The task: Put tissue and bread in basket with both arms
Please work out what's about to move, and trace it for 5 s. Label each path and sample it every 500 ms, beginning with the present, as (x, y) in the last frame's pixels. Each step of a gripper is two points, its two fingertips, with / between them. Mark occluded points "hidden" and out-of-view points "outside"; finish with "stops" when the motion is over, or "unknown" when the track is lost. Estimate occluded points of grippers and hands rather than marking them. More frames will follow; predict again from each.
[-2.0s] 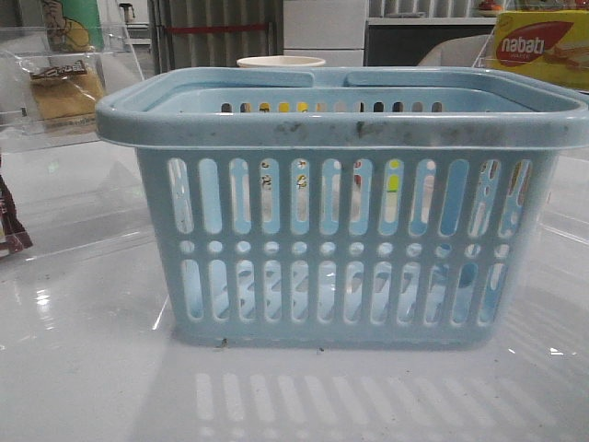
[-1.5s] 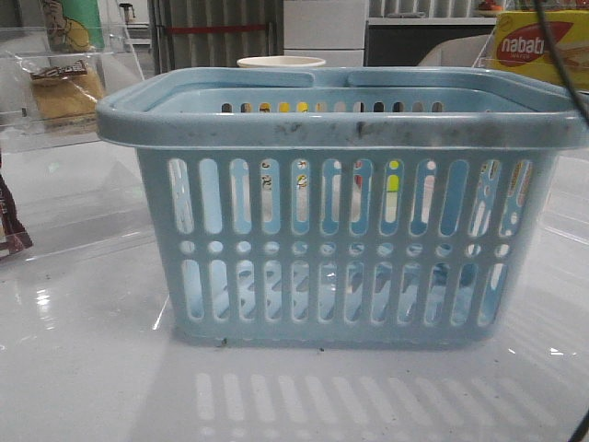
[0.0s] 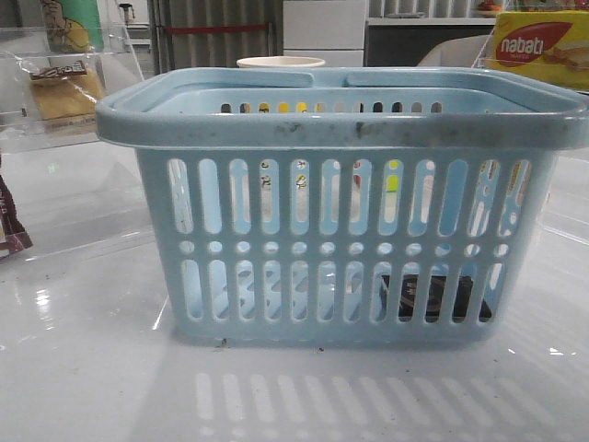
bread in clear wrapper: (66, 93) (66, 93) (66, 93) (65, 93) (64, 93) (65, 95) (66, 95) (155, 58) (244, 20) (280, 169) (287, 238)
left gripper: outside outside (41, 41)/(52, 38) (13, 70)/(74, 58) (0, 65)/(65, 53) (8, 90)/(67, 70) (20, 85)/(41, 77) outside outside (260, 71)/(296, 79) outside

